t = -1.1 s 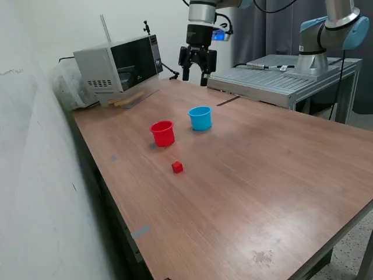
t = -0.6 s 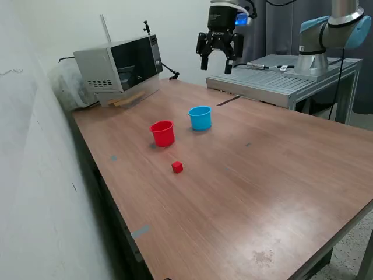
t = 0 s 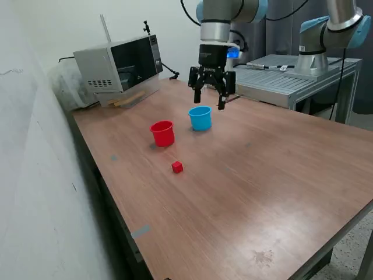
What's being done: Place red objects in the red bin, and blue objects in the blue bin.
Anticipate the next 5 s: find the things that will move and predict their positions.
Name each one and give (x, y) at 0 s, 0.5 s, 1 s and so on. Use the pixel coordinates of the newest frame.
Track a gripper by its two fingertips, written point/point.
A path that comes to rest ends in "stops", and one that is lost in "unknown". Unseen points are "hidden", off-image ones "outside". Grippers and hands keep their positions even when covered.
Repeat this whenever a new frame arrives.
small red cube: (177, 167) (177, 167) (177, 167) (177, 167) (176, 163) (173, 153) (167, 135) (158, 114) (157, 111) (160, 113) hidden
gripper: (198, 103)/(220, 109) (185, 138)/(205, 147) (175, 153)/(192, 163) (170, 158)/(186, 169) (176, 168)/(176, 168) (176, 165)/(176, 165) (169, 134)/(169, 134) (155, 114)/(155, 114) (157, 114)/(157, 114) (161, 115)/(161, 115) (157, 108)/(165, 116)

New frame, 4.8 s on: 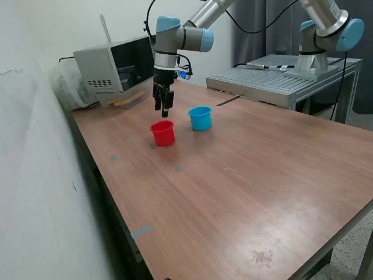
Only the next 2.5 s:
gripper: (157, 108)/(165, 116) (161, 103)/(169, 111) (194, 52)/(208, 55) (241, 6)/(262, 7) outside outside

